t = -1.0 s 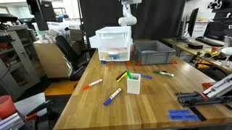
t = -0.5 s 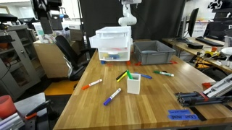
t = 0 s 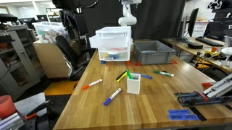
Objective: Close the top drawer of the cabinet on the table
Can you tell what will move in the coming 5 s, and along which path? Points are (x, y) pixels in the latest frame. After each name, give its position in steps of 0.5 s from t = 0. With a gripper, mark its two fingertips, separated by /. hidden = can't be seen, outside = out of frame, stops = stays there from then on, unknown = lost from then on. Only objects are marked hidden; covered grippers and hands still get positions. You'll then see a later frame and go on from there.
translucent white plastic drawer: (109, 41) (109, 41) (109, 41) (109, 41) (109, 41) (109, 41) (109, 41) (110, 39) (112, 38) (113, 37) (113, 36)
gripper: (84, 45)/(74, 39) (88, 44)/(78, 36) (90, 42)/(82, 33) (97, 46)/(94, 39) (100, 41)/(99, 39) (100, 40)/(100, 40) (101, 40)/(101, 40) (101, 40)/(101, 40) (105, 39)/(105, 39) (108, 38)/(107, 38) (108, 38)/(108, 38)

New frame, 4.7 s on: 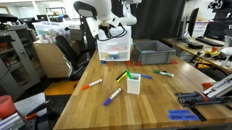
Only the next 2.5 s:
gripper: (108, 38)/(108, 38) (108, 38)/(107, 38) (102, 40)/(102, 40) (87, 44)/(87, 44) (71, 48)/(66, 45) (72, 49)/(65, 45)

